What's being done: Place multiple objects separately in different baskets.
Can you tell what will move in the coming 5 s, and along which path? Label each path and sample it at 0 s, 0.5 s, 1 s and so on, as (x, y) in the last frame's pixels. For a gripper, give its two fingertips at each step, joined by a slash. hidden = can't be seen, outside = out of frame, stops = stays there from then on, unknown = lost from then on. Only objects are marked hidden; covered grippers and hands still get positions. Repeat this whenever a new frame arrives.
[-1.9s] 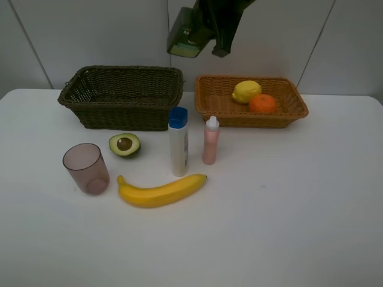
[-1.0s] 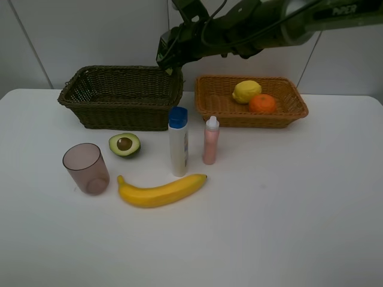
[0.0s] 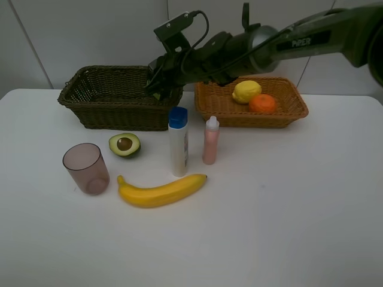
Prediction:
dark green pump bottle: (157, 78) (157, 80) (151, 81) (146, 81) stops
right gripper: (152, 78)/(148, 93) (153, 76)/(146, 90) (149, 75)/(145, 90) (144, 76)/(146, 93) (142, 75)/(147, 92) (139, 73)/(147, 88) (147, 45)/(158, 61) (159, 40)/(172, 58) (192, 46)/(201, 63) (206, 63)/(213, 78) (200, 93)/(207, 107)

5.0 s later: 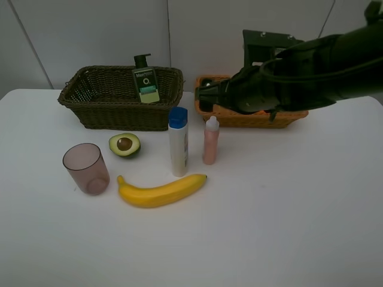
small pink bottle: (211, 141) (211, 141) (211, 141) (211, 141) (211, 141) (211, 141) (212, 142) (212, 141) (212, 134) (206, 110) (200, 85)
right gripper: (199, 96)/(206, 109) (196, 117)/(201, 131) (193, 129)/(197, 142) (191, 132)/(194, 146) (192, 132)/(196, 146) (201, 133)/(203, 145) (208, 135)/(208, 145) (209, 133)/(209, 143) (209, 126)/(209, 137) (203, 101)/(204, 112) (197, 77)/(200, 87)

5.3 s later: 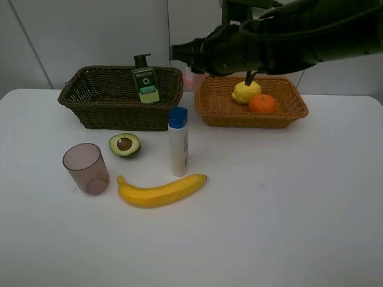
small pink bottle: (196, 69) (174, 68) (153, 68) (157, 77) (159, 88) (159, 91) stops
right gripper: (193, 61)/(197, 72) (171, 62)/(174, 72) (150, 62)/(151, 72) (153, 71)/(155, 81) (152, 71)/(154, 82) (148, 70)/(146, 84) (144, 69)/(138, 85) (144, 69)/(138, 86) (127, 36)/(133, 51) (155, 31)/(169, 49) (198, 43)/(212, 61)

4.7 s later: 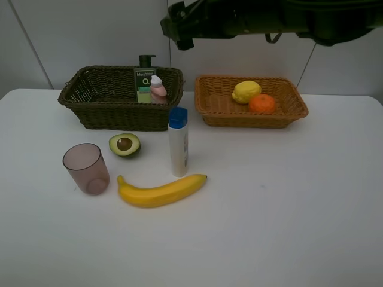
right gripper: (168, 29)/(185, 48) (222, 55)/(234, 72) (276, 81)/(283, 96) (331, 107)/(332, 120) outside outside outside outside outside outside outside

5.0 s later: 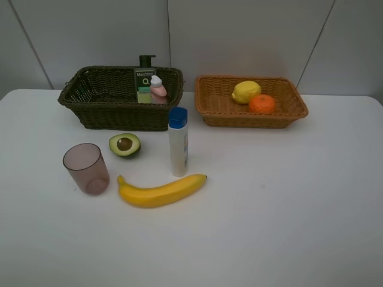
left gripper: outside outside outside outside (18, 74)/(22, 68) (77, 67)/(86, 61) (128, 66)/(147, 68) (149, 73)/(185, 82) (156, 95)/(195, 105) (162, 123)/(195, 131) (162, 130)/(196, 143)

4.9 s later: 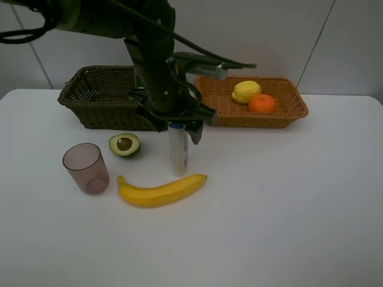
white bottle with blue cap: (178, 142) (178, 142) (181, 142) (181, 142) (180, 142) (176, 138) (161, 113) (134, 68) (116, 46) (108, 58) (101, 69)
left gripper: (162, 130)/(196, 143) (163, 130)/(195, 142) (169, 133)/(189, 139) (169, 133)/(189, 139) (168, 134)/(187, 140) (163, 130)/(183, 136) (147, 103)/(168, 111) (121, 56)/(143, 67) (103, 33)/(124, 45) (95, 46)/(115, 55) (87, 59)/(106, 65)

